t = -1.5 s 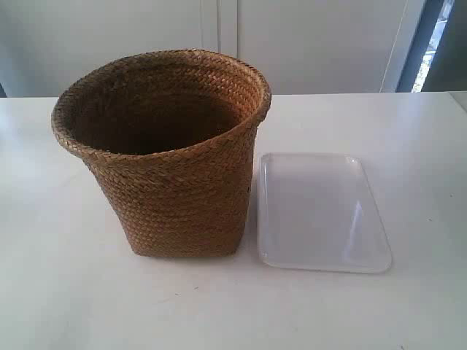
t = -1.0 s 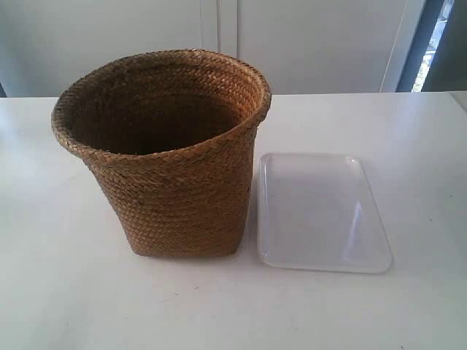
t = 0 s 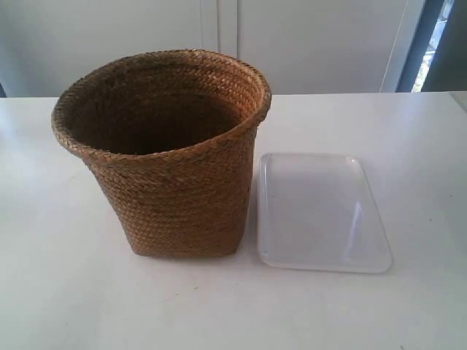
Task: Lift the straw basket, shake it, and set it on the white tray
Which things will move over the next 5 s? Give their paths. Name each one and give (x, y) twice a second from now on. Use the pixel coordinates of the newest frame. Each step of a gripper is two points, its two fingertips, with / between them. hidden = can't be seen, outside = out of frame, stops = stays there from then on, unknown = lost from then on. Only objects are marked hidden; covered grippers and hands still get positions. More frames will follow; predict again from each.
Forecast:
robot's right gripper: outside outside outside (452, 61)/(452, 61) outside outside (429, 58)/(429, 58) (396, 70)/(396, 70) (318, 1)/(318, 1) (280, 11)/(321, 33) (248, 61)/(294, 78)

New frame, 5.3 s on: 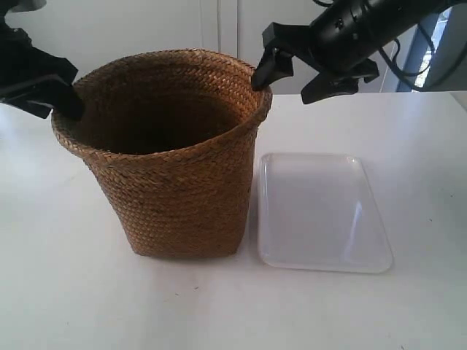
woven straw basket: (165, 149) (165, 149) (165, 149) (165, 151) (165, 152) (164, 153) (162, 147) (155, 132) (161, 131) (163, 141) (162, 153)
dark red cylinder: hidden hidden hidden hidden hidden hidden hidden hidden (151, 204) (150, 213) (148, 219)
thick red cylinder: hidden hidden hidden hidden hidden hidden hidden (155, 179) (168, 184) (176, 194) (174, 200)
large red cylinder: hidden hidden hidden hidden hidden hidden hidden hidden (193, 214) (193, 223) (192, 232)
medium red cylinder: hidden hidden hidden hidden hidden hidden hidden hidden (225, 195) (225, 201) (224, 207)
thin red cylinder: hidden hidden hidden hidden hidden hidden hidden (176, 175) (189, 179) (198, 189) (196, 195)
thin red cylinder: hidden hidden hidden hidden hidden hidden hidden hidden (223, 176) (222, 181) (221, 186)
robot's left gripper: outside outside outside outside/(12, 107) outside/(17, 102) outside/(13, 102) outside/(4, 98) outside outside outside outside
robot's right gripper: (255, 87)/(301, 99) (248, 99)/(295, 113) (233, 104)/(282, 108) (235, 110)/(282, 114) (252, 113)/(259, 114) (236, 121)/(271, 125) (242, 119)/(264, 122) (243, 118)/(267, 118) (247, 128)/(271, 123) (256, 148)/(281, 140) (254, 145)/(279, 137)

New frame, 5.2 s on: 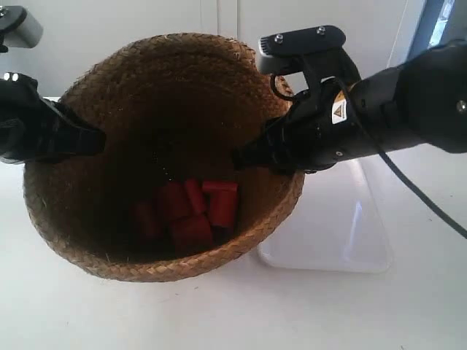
woven straw basket: (163, 157) (167, 152) (170, 153) (167, 164) (164, 166) (162, 166) (158, 165) (155, 164) (152, 167) (152, 174) (151, 173)
dark red cylinder: (147, 219) (154, 210) (153, 212) (148, 224) (145, 226) (141, 230) (135, 236) (130, 242) (125, 246) (123, 251) (120, 249)
thick red cylinder: (174, 201) (182, 190) (182, 192) (176, 205) (173, 208) (171, 211) (171, 217) (171, 222) (168, 225) (167, 231) (164, 230)
large red cylinder: (192, 234) (199, 222) (198, 225) (194, 238) (190, 241) (185, 244) (178, 248) (171, 253) (165, 257) (164, 261) (160, 259)
medium red cylinder: (223, 209) (232, 198) (231, 202) (227, 214) (223, 217) (221, 222) (220, 229) (219, 236) (212, 238) (212, 244) (210, 243)
thin red cylinder: (195, 197) (204, 184) (203, 188) (199, 202) (196, 204) (195, 211) (195, 224) (195, 236) (190, 241) (189, 247) (186, 246)
thin red cylinder: (220, 187) (229, 174) (229, 178) (224, 191) (221, 194) (218, 200) (216, 209) (214, 218) (207, 223) (209, 230) (206, 229)
robot's right gripper: (256, 156)/(281, 147) (265, 147)/(291, 138) (265, 151)/(291, 142) (264, 161)/(290, 152) (261, 168)/(286, 160) (261, 125)/(288, 117) (258, 119)/(285, 113) (260, 151)/(286, 144) (259, 165)/(285, 157) (258, 171)/(283, 163) (260, 172)/(286, 163)

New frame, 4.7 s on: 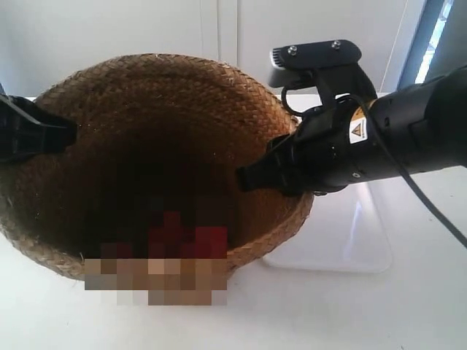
woven straw basket: (152, 177) (150, 169) (148, 162) (145, 158) (142, 165) (138, 174) (135, 174) (132, 175) (128, 166) (129, 153) (138, 104)
dark red cylinder: (123, 253) (118, 246) (118, 231) (123, 223) (126, 239) (127, 244) (127, 239) (126, 234) (125, 231) (133, 205) (153, 122)
thick red cylinder: (166, 233) (162, 227) (165, 219) (171, 213) (168, 221) (168, 227) (169, 227) (171, 228) (168, 230) (174, 203) (194, 115)
large red cylinder: (163, 262) (158, 257) (149, 247) (142, 244) (147, 253) (147, 258) (140, 260) (133, 262) (129, 257) (135, 235) (154, 157)
medium red cylinder: (212, 246) (209, 241) (200, 237) (192, 237) (193, 241) (193, 243) (198, 239) (203, 236) (196, 243) (187, 230) (203, 157)
thin red cylinder: (188, 249) (184, 244) (181, 241) hidden hidden hidden hidden hidden hidden hidden hidden
thin red cylinder: (210, 233) (204, 226) (203, 220) (208, 221) (205, 230) (204, 235) hidden hidden hidden (199, 216) (222, 127)
robot's right gripper: (261, 174)/(287, 165) (257, 164)/(282, 156) (257, 59)/(288, 52) (254, 144)/(281, 136) (249, 172)/(274, 164) (240, 93)/(268, 86) (239, 169)/(264, 162) (234, 136)/(260, 129) (228, 153)/(253, 146) (225, 170)/(250, 162) (230, 149)/(255, 141)

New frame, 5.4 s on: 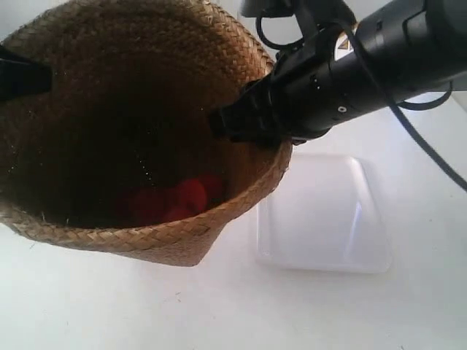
woven straw basket: (131, 127) (131, 123) (131, 118) (136, 126) (149, 141) (176, 121) (266, 84) (311, 103) (326, 117) (330, 116) (333, 119)
dark red cylinder: (165, 197) (157, 196) (150, 196) (165, 193) (178, 167) (188, 174) hidden hidden hidden hidden hidden
thick red cylinder: (191, 195) (178, 200) (165, 204) (202, 185) (215, 163) (222, 173) hidden hidden hidden hidden hidden
large red cylinder: (141, 206) (130, 209) (119, 212) (135, 203) (147, 183) (156, 182) hidden hidden hidden hidden hidden
medium red cylinder: (177, 216) (181, 212) (185, 208) (186, 216) (212, 213) (210, 198) hidden hidden hidden hidden hidden
thin red cylinder: hidden hidden hidden (210, 205) (202, 190) hidden hidden hidden hidden hidden hidden
thin red cylinder: (212, 185) (203, 189) (194, 192) hidden (239, 190) hidden hidden hidden hidden hidden hidden
robot's left gripper: outside outside outside outside outside outside outside outside (130, 28)/(141, 18) (139, 26)/(150, 17) (145, 37)/(156, 29)
robot's right gripper: (229, 134)/(255, 126) (226, 113)/(253, 105) (227, 133)/(253, 125) (232, 153)/(257, 144) (241, 80)/(270, 74) (259, 138)/(285, 130) (362, 73)/(389, 70) (407, 74)/(433, 69) (413, 96)/(438, 89) (418, 93)/(444, 86) (411, 104)/(436, 98)

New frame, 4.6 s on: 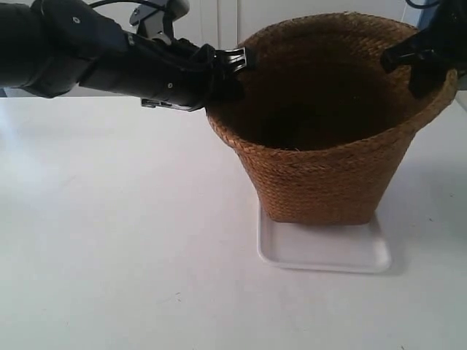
woven straw basket: (331, 115) (334, 120) (338, 124) (340, 128) (338, 128) stops
robot's left gripper: (139, 25)/(151, 16) (145, 38)/(157, 29) (147, 43)/(161, 34) (134, 50)/(174, 25) (133, 48)/(173, 23) (130, 46)/(171, 22) outside stops
robot's right gripper: (417, 93)/(443, 86) (411, 104)/(436, 98) (411, 103)/(436, 97) (410, 98)/(452, 86) (403, 91)/(451, 77) (390, 64)/(446, 53) outside outside stops

